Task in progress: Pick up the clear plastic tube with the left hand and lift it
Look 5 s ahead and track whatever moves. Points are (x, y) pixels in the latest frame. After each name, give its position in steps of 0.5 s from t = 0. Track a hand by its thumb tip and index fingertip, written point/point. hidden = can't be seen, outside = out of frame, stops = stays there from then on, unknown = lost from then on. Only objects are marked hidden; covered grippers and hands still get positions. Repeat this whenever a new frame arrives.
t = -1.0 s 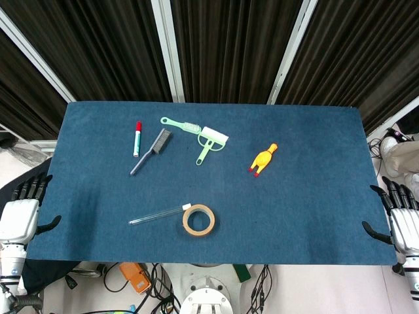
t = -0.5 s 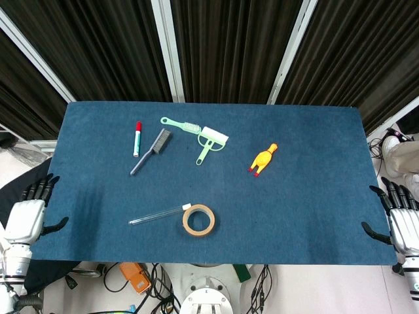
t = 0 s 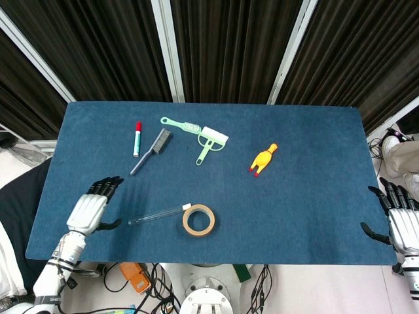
clear plastic tube with white cap: (160, 214) (160, 214) (160, 214) (160, 214) (160, 214) (160, 213) (160, 214) (162, 213) (158, 210) (149, 201) (144, 190)
left robot hand: (120, 220)/(123, 179) (156, 228)/(166, 190) (155, 223)/(163, 195) (150, 224)/(156, 200) (148, 224)/(152, 204) (148, 222)/(151, 207) (150, 221)/(151, 211) (152, 220)/(152, 212) (147, 216)/(148, 208) (142, 204)/(144, 196) (143, 194)/(145, 186)

